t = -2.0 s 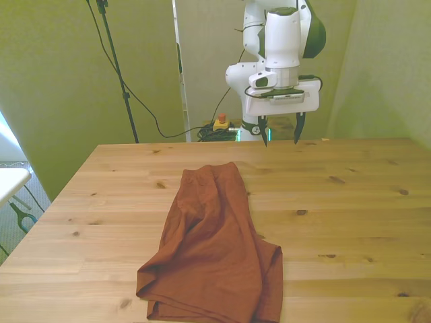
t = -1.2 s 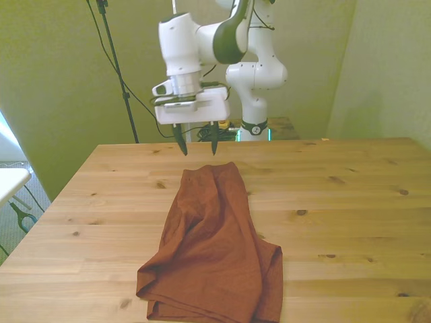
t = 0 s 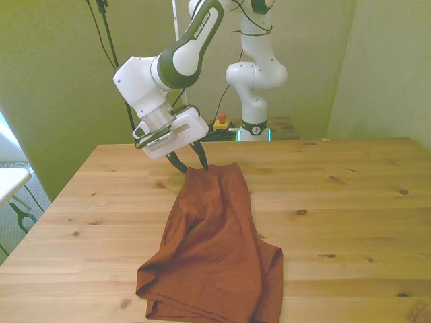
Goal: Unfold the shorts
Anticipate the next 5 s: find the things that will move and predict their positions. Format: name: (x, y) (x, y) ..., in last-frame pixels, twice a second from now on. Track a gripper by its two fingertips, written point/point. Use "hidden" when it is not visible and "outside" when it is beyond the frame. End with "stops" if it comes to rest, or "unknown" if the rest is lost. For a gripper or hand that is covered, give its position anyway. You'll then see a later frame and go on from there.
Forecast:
rust-brown shorts: (214, 252) (215, 252) (216, 251) (218, 250) (221, 249) (223, 248) stops
gripper: (188, 174)/(207, 167) (194, 172)/(202, 168) (197, 166)/(197, 166) (236, 153)/(236, 153) (265, 153)/(265, 153) (281, 151)/(281, 151) (277, 153)/(284, 149) (233, 173)/(259, 169) (197, 186)/(226, 198) (166, 216)/(191, 232) (173, 234)/(200, 250)

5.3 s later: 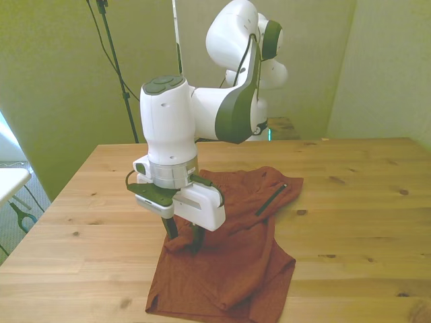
rust-brown shorts: (225, 246) (225, 246) (225, 246) (226, 246) (234, 247) (244, 248) (255, 249) (257, 250) stops
gripper: (174, 237)/(197, 250) (177, 242)/(187, 247) (186, 245)/(186, 246) (254, 235)/(254, 235) (313, 243)/(313, 243) (345, 254)/(345, 254) (371, 256)/(373, 257) (355, 249)/(376, 253) (305, 203)/(347, 210) (299, 184)/(341, 188) (280, 159)/(315, 160)

